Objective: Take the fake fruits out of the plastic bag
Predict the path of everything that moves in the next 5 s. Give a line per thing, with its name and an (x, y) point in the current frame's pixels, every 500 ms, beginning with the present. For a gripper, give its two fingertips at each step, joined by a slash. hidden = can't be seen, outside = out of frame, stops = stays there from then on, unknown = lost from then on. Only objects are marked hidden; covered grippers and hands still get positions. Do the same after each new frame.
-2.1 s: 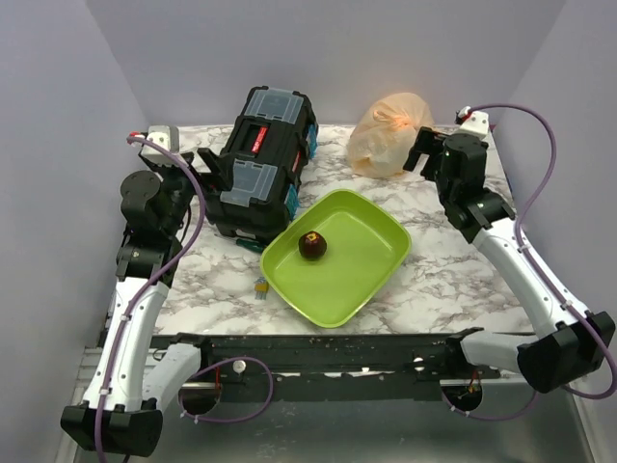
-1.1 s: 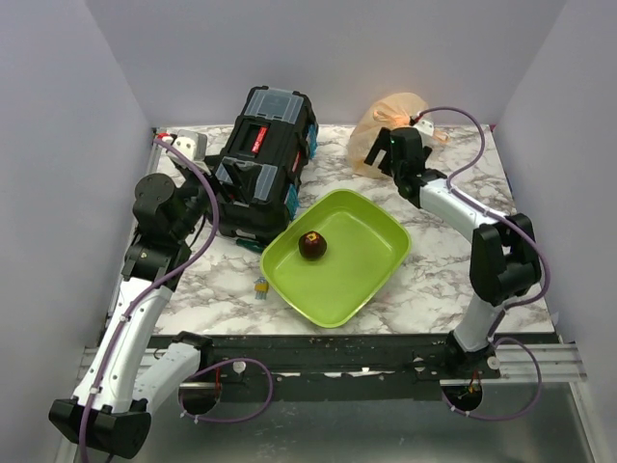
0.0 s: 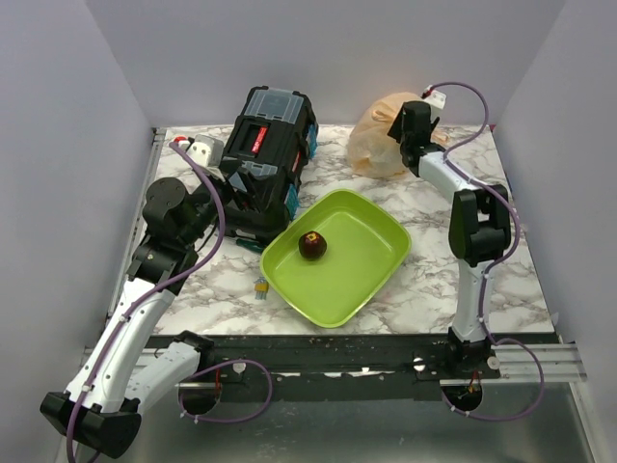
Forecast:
translucent orange plastic bag: (389, 136) (393, 140) (426, 181) (446, 220) (448, 235) stops
robot's left gripper: (245, 161)/(278, 174) (247, 162)/(280, 176) (257, 166)/(288, 179) (274, 175)/(303, 189) (313, 200)/(338, 222) (385, 226)/(405, 253) (418, 230)/(437, 261) (444, 228)/(457, 259) (452, 225)/(460, 243) (450, 236)/(451, 240) (441, 245)/(441, 245)
robot's right gripper: (398, 126)/(414, 133) (413, 149)/(413, 149) (456, 188)/(456, 188) (462, 231)/(462, 231) (449, 239)/(454, 244) (450, 217)/(478, 241) (474, 215)/(499, 242) (474, 202)/(500, 228) (464, 214)/(491, 240) (464, 222)/(486, 241) (465, 232)/(478, 243)

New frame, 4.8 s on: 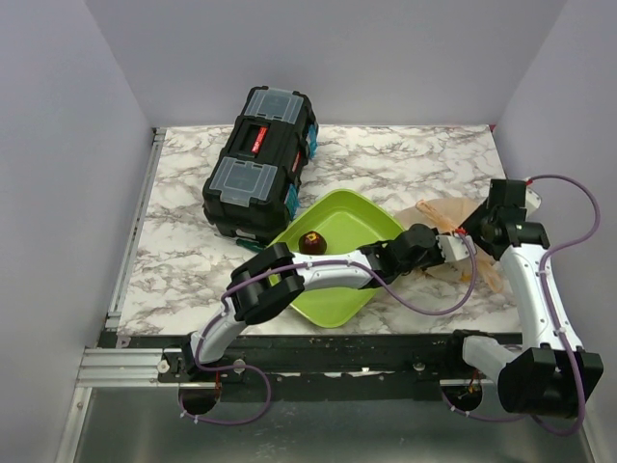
robot's left gripper: (444, 243)/(444, 243) (441, 244)/(441, 244) (437, 246)/(437, 246) (428, 253)/(428, 253) (418, 266)/(418, 266) (420, 275)/(420, 275) (419, 272)/(419, 272) (420, 274)/(420, 274) (420, 275)/(420, 275) (422, 261)/(428, 274) (445, 220)/(455, 236)
robot's right gripper: (467, 229)/(480, 241) (459, 236)/(468, 244) (463, 234)/(463, 234) (479, 216)/(479, 216) (475, 195)/(475, 195) (460, 193)/(472, 202) (463, 218)/(477, 230) (464, 234)/(473, 245) (465, 224)/(476, 237) (469, 232)/(469, 232) (469, 228)/(469, 228)

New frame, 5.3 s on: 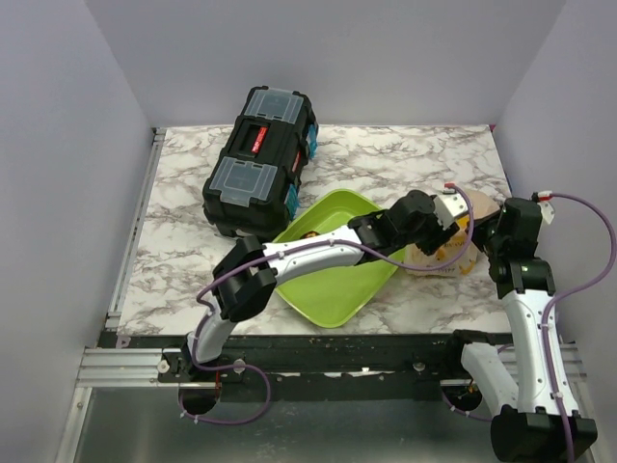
robot's left gripper: (439, 226)/(448, 238) (440, 233)/(440, 233) (429, 235)/(429, 235) (424, 241)/(424, 241) (422, 249)/(422, 249) (419, 251)/(419, 252) (419, 231)/(431, 250) (441, 218)/(450, 234) (431, 243)/(431, 243) (431, 240)/(431, 240) (439, 248)/(439, 248)
robot's right gripper: (472, 223)/(472, 223) (480, 221)/(480, 221) (488, 202)/(488, 202) (472, 178)/(482, 185) (471, 179)/(500, 198) (441, 199)/(460, 214) (454, 194)/(456, 195) (456, 191)/(458, 192) (465, 184)/(466, 185) (485, 139)/(488, 141) (467, 154)/(482, 164)

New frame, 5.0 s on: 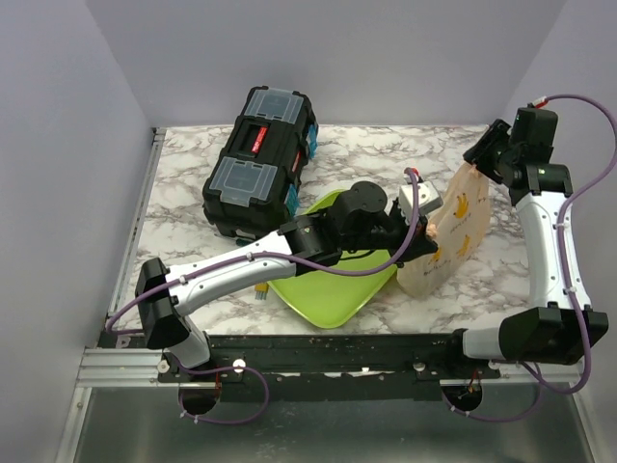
translucent orange plastic bag: (447, 234) (452, 241) (454, 249) (455, 249) (457, 250) (459, 251) (459, 251) (458, 247) (463, 242) stops
dark avocado: hidden hidden hidden hidden hidden (443, 276) (443, 276) (442, 275) (447, 256) (443, 240) (444, 242)
large yellow fruit: hidden hidden hidden hidden hidden (464, 246) (464, 246) (464, 245) (479, 243) (479, 238) (479, 237)
robot's left gripper: (438, 249)/(438, 249) (436, 264)/(436, 264) (443, 268)/(443, 268) (443, 270)/(443, 270) (440, 271)/(443, 278) (425, 234)/(440, 272) (444, 213)/(465, 242) (454, 231)/(465, 243) (452, 198)/(452, 198) (435, 171)/(435, 171) (395, 198)/(395, 198)
robot's right gripper: (467, 154)/(482, 165) (486, 154)/(519, 179) (491, 206)/(524, 235) (460, 233)/(490, 253) (469, 238)/(475, 242) (477, 241)/(477, 241) (477, 242)/(477, 242) (479, 242)/(479, 242) (518, 242)/(518, 242) (551, 214)/(551, 214) (487, 229)/(487, 229)

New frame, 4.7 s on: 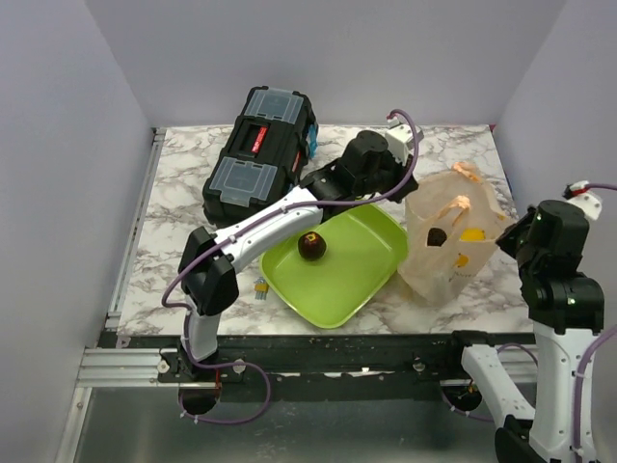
translucent orange plastic bag: (453, 234) (465, 244) (476, 253) (457, 255) (459, 255) (458, 256) (458, 256) (454, 256) (450, 259) (455, 262) (449, 263)
dark avocado: (437, 237) (449, 246) (461, 255) hidden (454, 250) (453, 249) (453, 249) (448, 249) (436, 253) (433, 254) (431, 254)
large yellow fruit: (472, 236) (483, 237) (495, 237) hidden hidden hidden hidden hidden hidden (465, 254) hidden
robot's left gripper: (418, 185)/(418, 185) (405, 186)/(405, 186) (440, 211)/(440, 211) (386, 199)/(403, 208) (431, 209)/(446, 233) (443, 224)/(444, 226) (419, 190)/(439, 216) (442, 197)/(451, 207) (421, 260)/(421, 260) (427, 323)/(427, 323) (413, 270)/(423, 303)
robot's right gripper: (510, 227)/(510, 227) (519, 218)/(519, 218) (532, 209)/(532, 209) (455, 238)/(455, 238) (458, 234)/(458, 234) (464, 230)/(464, 230) (465, 229)/(465, 229) (466, 227)/(466, 227) (469, 223)/(469, 223) (469, 237)/(469, 237) (460, 236)/(460, 236)

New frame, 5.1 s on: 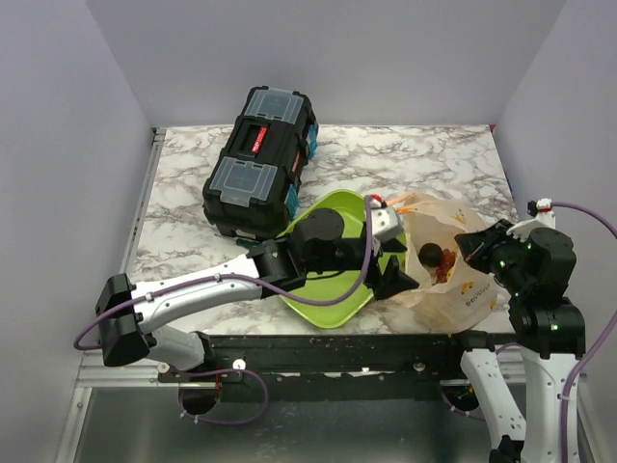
translucent orange plastic bag: (447, 263) (436, 270) (433, 268) (438, 273) (445, 272) (451, 272) (453, 272) (455, 273) (457, 273) (454, 270) (442, 258)
red grape bunch: (445, 265) (443, 260) (442, 259) hidden hidden hidden hidden hidden (420, 249) (366, 254) (346, 268)
large yellow fruit: hidden hidden hidden (467, 244) (467, 245) (466, 249) (463, 252) (460, 256) (457, 258) (457, 258) hidden
robot's left gripper: (409, 254)/(420, 286) (430, 246)/(441, 263) (436, 247)/(448, 265) (442, 277)/(455, 297) (443, 274)/(459, 294) (442, 287)/(442, 287) (449, 270)/(449, 270) (446, 247)/(446, 247) (418, 235)/(418, 235) (362, 249)/(362, 249) (343, 259)/(343, 259)
robot's right gripper: (458, 235)/(458, 235) (459, 226)/(459, 226) (459, 226)/(459, 226) (472, 237)/(472, 237) (472, 240)/(472, 240) (472, 246)/(472, 246) (471, 248)/(471, 248) (471, 256)/(471, 256) (471, 251)/(471, 251) (471, 243)/(471, 243) (466, 188)/(466, 188)

